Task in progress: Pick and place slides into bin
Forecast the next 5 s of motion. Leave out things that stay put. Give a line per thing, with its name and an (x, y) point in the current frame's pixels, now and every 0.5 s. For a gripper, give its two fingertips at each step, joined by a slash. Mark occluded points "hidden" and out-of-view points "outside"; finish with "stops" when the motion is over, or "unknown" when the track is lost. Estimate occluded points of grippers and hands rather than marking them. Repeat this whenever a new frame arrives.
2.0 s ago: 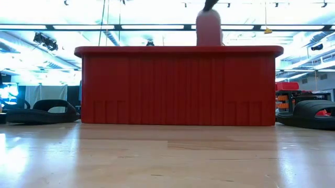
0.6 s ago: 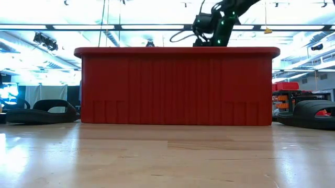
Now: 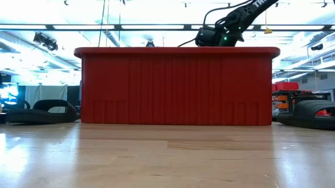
black slide sandal: (43, 113) (43, 113) (43, 113) (43, 113) (42, 113) (42, 114) (71, 62) (103, 16) (127, 19) (140, 56) hidden
robot's left gripper: outside outside outside (25, 46)/(39, 50) (13, 94)/(19, 103) (29, 121)/(33, 126) (52, 95)/(53, 95) outside outside (155, 44)/(155, 44) (156, 67)/(157, 66)
robot's right gripper: (208, 94)/(208, 93) (207, 88)/(208, 85) (183, 29)/(186, 32) (182, 12)/(183, 17) (183, 3)/(183, 10) (182, 3)/(183, 10) (182, 3)/(183, 10) outside/(190, 5) outside outside outside

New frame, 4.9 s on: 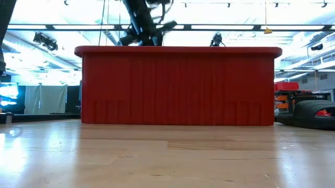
black slide sandal: (315, 115) (315, 115) (315, 115) (315, 115) (315, 115) (315, 115) (315, 115) (315, 115) (316, 115) (313, 114) (313, 64)
red plastic bin: (178, 85) (169, 84) (162, 83) stops
robot's left gripper: (158, 64)/(158, 64) (154, 85)/(155, 84) (157, 106)/(158, 105) (153, 110)/(162, 108) (157, 74)/(166, 72) (180, 12)/(185, 6) (177, 4)/outside (174, 8)/(179, 2) (174, 8)/(179, 2) (176, 5)/outside outside
robot's right gripper: outside outside outside outside outside (331, 3)/(325, 15) outside outside outside outside outside

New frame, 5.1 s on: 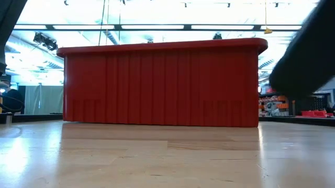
black slide sandal: (313, 51) hidden (224, 2) (235, 7) (226, 17) (217, 26) hidden hidden hidden hidden hidden
robot's left gripper: outside outside outside outside (221, 4)/(222, 3) (207, 12)/(209, 12) (186, 58)/(188, 58) (187, 77)/(191, 77) (198, 73)/(206, 69) (211, 27)/(219, 20) outside

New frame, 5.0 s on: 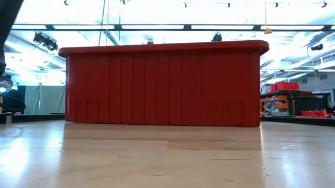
robot's left gripper: outside outside outside outside outside outside (79, 1)/outside (82, 18)/(71, 2) (82, 22)/(71, 7) (83, 23)/(72, 10) (83, 23)/(72, 10)

